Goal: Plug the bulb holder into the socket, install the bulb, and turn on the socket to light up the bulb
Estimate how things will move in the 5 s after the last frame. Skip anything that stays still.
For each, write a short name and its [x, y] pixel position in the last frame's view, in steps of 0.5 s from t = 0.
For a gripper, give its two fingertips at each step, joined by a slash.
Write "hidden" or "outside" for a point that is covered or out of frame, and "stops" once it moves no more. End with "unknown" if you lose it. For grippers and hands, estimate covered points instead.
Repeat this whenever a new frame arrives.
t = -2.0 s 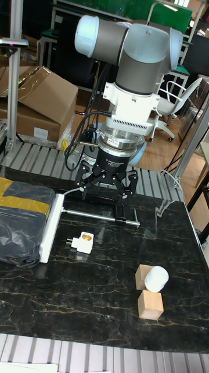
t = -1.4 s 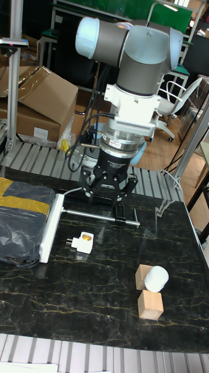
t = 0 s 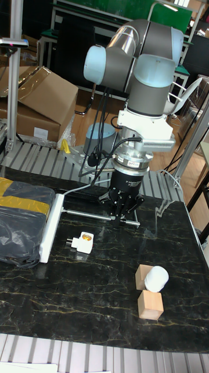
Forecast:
black two-finger gripper: [114, 227]/[117, 227] [115, 227]/[117, 228] [115, 228]/[118, 228] [113, 227]/[116, 228] [111, 227]/[114, 227] [106, 224]/[109, 223] [102, 224]/[105, 223] [100, 234]/[101, 231] [99, 237]/[101, 232] [98, 241]/[100, 233] [95, 242]/[97, 232]

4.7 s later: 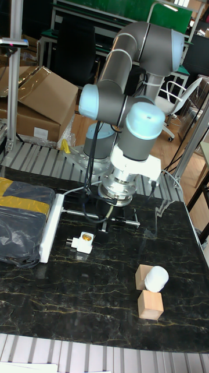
black two-finger gripper: [98, 242]/[100, 233] [93, 242]/[96, 232] [90, 243]/[93, 232] [90, 244]/[93, 232] [89, 245]/[92, 234] [88, 246]/[91, 235] [87, 248]/[89, 237] [86, 250]/[89, 238] [85, 251]/[88, 239] stops

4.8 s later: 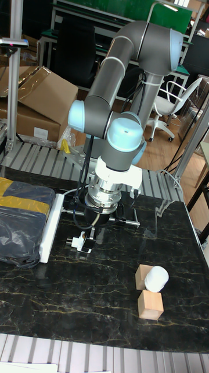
white plug-in bulb holder: [83, 243] [83, 240] [83, 237] [79, 242] [75, 247] [72, 250] [71, 251] [70, 251] [70, 251] [69, 250] [68, 249]
black two-finger gripper: [85, 251]/[88, 241] [85, 248]/[88, 238] [85, 246]/[88, 235] [81, 250]/[84, 240] [77, 256]/[80, 245] [74, 259]/[77, 248] [73, 260]/[76, 249] [73, 261]/[75, 249] [72, 260]/[75, 249] [71, 259]/[74, 248] [71, 258]/[74, 247]

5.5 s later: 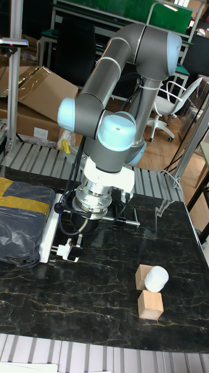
white plug-in bulb holder: [69, 250] [68, 250] [68, 250] [68, 250] [67, 249] [66, 248] [65, 248] [64, 248] [64, 248] [62, 249] [62, 248]
black two-finger gripper: [71, 260]/[74, 248] [71, 259]/[74, 248] [71, 259]/[74, 248] [71, 259]/[73, 248] [69, 258]/[72, 247] [68, 258]/[71, 246] [67, 257]/[70, 246] [67, 257]/[70, 245] [66, 257]/[69, 246] [64, 258]/[67, 247] [64, 258]/[67, 246]

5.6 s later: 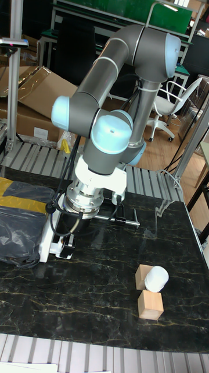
black two-finger gripper: [63, 257]/[67, 246] [67, 254]/[70, 242] [71, 250]/[74, 238] [74, 247]/[78, 233] [74, 240]/[83, 217] [88, 243]/[95, 220] [102, 246]/[108, 223] [119, 250]/[124, 227] [137, 254]/[141, 231] [143, 257]/[146, 233] [149, 260]/[151, 237]

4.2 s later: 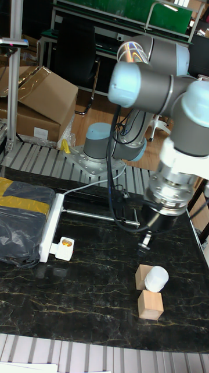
black two-finger gripper: [140, 255]/[144, 231] [145, 257]/[148, 234] [153, 263]/[154, 240] [162, 271]/[162, 249] [169, 279]/[167, 256] [169, 282]/[166, 260] [169, 286]/[164, 264] [167, 285]/[163, 263] [165, 285]/[161, 263] [164, 285]/[159, 264] [163, 287]/[159, 266]

